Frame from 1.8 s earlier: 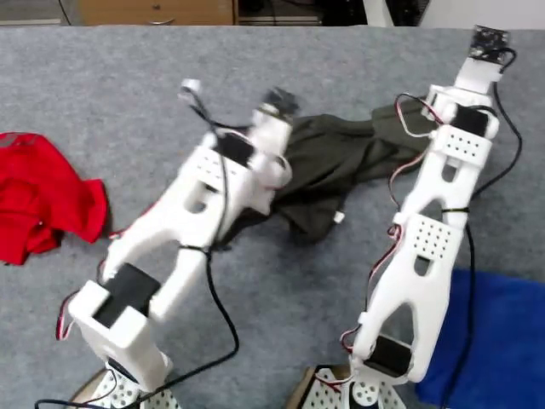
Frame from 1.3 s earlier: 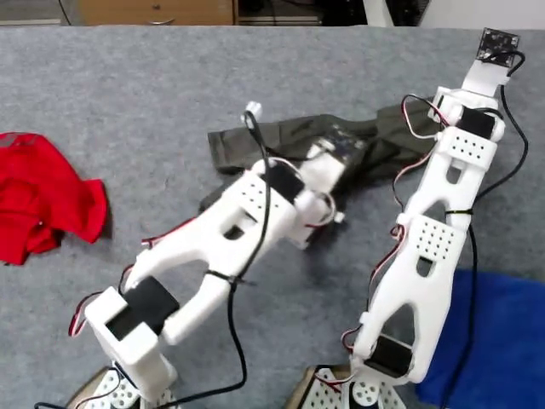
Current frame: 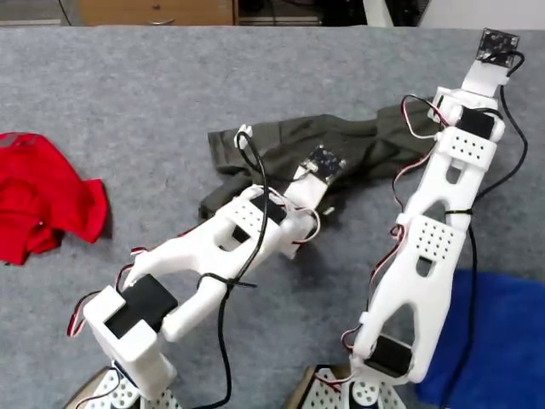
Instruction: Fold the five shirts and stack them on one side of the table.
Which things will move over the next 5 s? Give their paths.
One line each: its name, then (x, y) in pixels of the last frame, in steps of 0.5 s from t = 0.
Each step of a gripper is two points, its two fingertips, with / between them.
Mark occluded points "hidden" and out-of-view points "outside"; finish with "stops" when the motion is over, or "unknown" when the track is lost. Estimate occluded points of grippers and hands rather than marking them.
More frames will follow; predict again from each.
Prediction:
dark olive T-shirt: (324, 165) (322, 156) (310, 130) (293, 106) (290, 124) (288, 143) (284, 158) (279, 158) (280, 174) (285, 193) (285, 199)
left gripper: (298, 239)/(291, 237) (269, 182)/(263, 180) (183, 130)/(176, 129) (85, 92)/(76, 90) (92, 91)/(84, 90) (98, 91)/(91, 89) (108, 93)/(101, 91) (126, 104)/(119, 103) (146, 153)/(140, 153) (163, 216)/(156, 215) (167, 243)/(160, 243)
right gripper: (433, 122)/(440, 124) (444, 105)/(451, 107) (484, 66)/(492, 68) (527, 21)/(535, 24) (496, 18)/(505, 21) (466, 15)/(474, 17) (433, 16)/(441, 18) (393, 34)/(400, 33) (382, 85)/(390, 83) (398, 154)/(406, 151) (411, 217)/(418, 212)

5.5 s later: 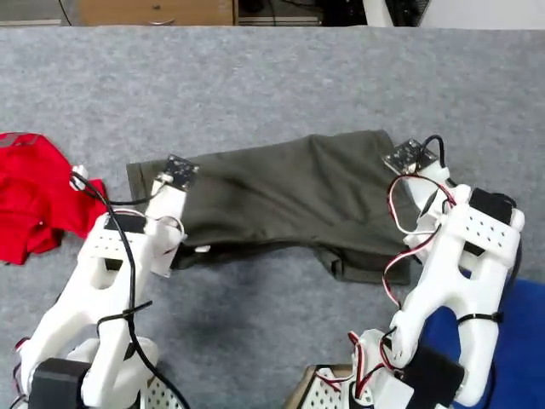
left gripper: (172, 256)/(165, 255) (170, 242)/(158, 244) (169, 228)/(152, 233) (169, 212)/(154, 217) (169, 197)/(156, 201) (169, 181)/(158, 184) (159, 220)/(148, 223) (129, 250)/(121, 252) stops
right gripper: (422, 256)/(428, 251) (402, 229)/(416, 223) (383, 203)/(403, 194) (385, 180)/(402, 174) (387, 158)/(401, 154) (389, 135)/(399, 134) (371, 157)/(383, 153) (325, 207)/(340, 199) (328, 230)/(344, 222) (333, 252)/(348, 242) (334, 228)/(351, 220)

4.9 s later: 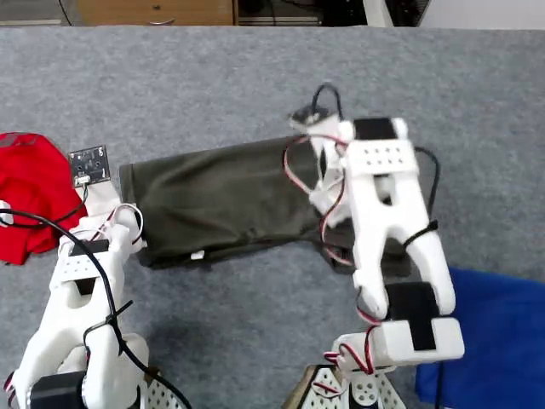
left gripper: (132, 249)/(123, 251) (132, 249)/(123, 251) (132, 249)/(123, 251) (132, 249)/(123, 251) (133, 232)/(125, 235) (141, 207)/(133, 210) (146, 201)/(138, 204) (143, 218)/(135, 221) (143, 238)/(135, 241) (144, 229)/(135, 231) (144, 224)/(135, 226)
right gripper: (335, 230)/(353, 222) (329, 220)/(347, 213) (333, 218)/(349, 211) (338, 217)/(353, 211) (341, 233)/(355, 228) (360, 210)/(371, 206) (377, 181)/(387, 178) (396, 193)/(405, 189) (403, 244)/(411, 236) (395, 261)/(401, 246) (388, 266)/(393, 251)

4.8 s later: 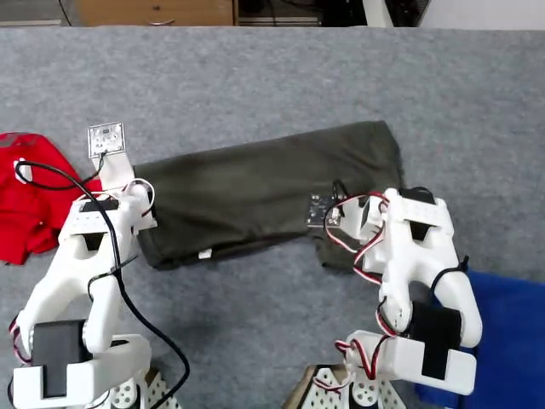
dark olive T-shirt: (281, 196) (281, 196) (275, 192) (267, 187) (261, 189) (260, 189) (260, 189) (260, 189) (248, 190) (249, 184) (265, 178)
left gripper: (144, 223)/(135, 226) (144, 225)/(135, 227) (144, 225)/(135, 228) (144, 225)/(135, 228) (144, 224)/(135, 226) (146, 218)/(136, 223) (156, 208)/(136, 225) (158, 205)/(145, 220) (140, 199)/(133, 208) (153, 163)/(146, 168) (192, 136)/(183, 143)
right gripper: (389, 271)/(394, 252) (386, 259)/(390, 250) (373, 219)/(376, 212) (356, 171)/(359, 164) (352, 164)/(356, 147) (362, 174)/(375, 162) (404, 176)/(415, 175) (408, 173)/(420, 173) (421, 172)/(432, 173) (428, 171)/(439, 173) (430, 171)/(441, 173)

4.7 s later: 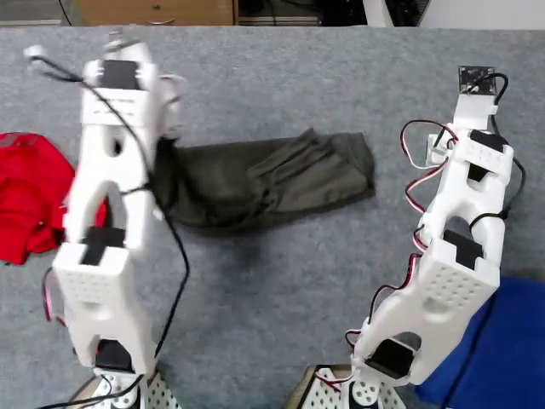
dark olive T-shirt: (255, 180) (271, 177) (287, 174) (302, 170) (300, 172) (298, 173) (298, 173) (298, 173) (299, 173) (301, 174) (305, 177)
left gripper: (169, 141)/(162, 147) (207, 133)/(197, 141) (246, 124)/(232, 135) (285, 115)/(267, 130) (261, 132)/(245, 144) (237, 150)/(223, 159) (195, 136)/(183, 145) (180, 127)/(168, 138) (177, 126)/(165, 137) (178, 128)/(166, 139) (184, 130)/(172, 141)
right gripper: (428, 171)/(439, 173) (431, 170)/(442, 173) (433, 170)/(444, 172) (435, 169)/(446, 172) (390, 156)/(403, 154) (345, 143)/(360, 136) (301, 146)/(318, 135) (291, 161)/(308, 149) (303, 169)/(309, 163) (338, 171)/(345, 165) (361, 183)/(368, 178)

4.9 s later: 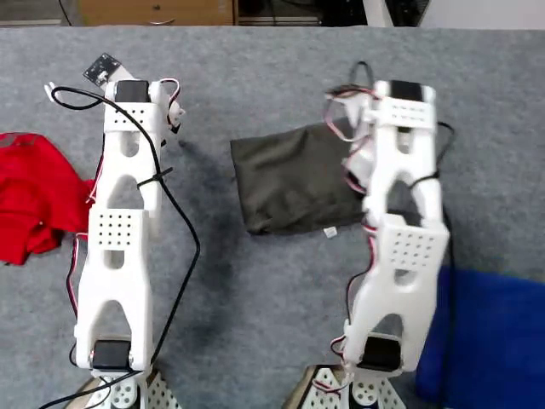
dark olive T-shirt: (305, 176) (304, 177) (303, 177) (302, 174) (301, 173) (301, 173) (301, 173) (301, 173) (301, 172) (318, 171) (450, 230)
left gripper: (180, 130)/(168, 141) (203, 130)/(191, 141) (222, 134)/(211, 144) (233, 143)/(224, 152) (240, 147)/(232, 155) (241, 144)/(233, 152) (241, 140)/(234, 149) (225, 122)/(217, 130) (216, 122)/(209, 130) (215, 121)/(207, 130) (204, 126)/(197, 134)
right gripper: (364, 189)/(371, 184) (346, 159)/(356, 153) (345, 136)/(357, 130) (370, 124)/(384, 117) (376, 125)/(392, 121) (353, 147)/(370, 151) (331, 169)/(349, 181) (313, 179)/(339, 199) (330, 185)/(339, 192) (353, 164)/(360, 170) (475, 219)/(480, 227)

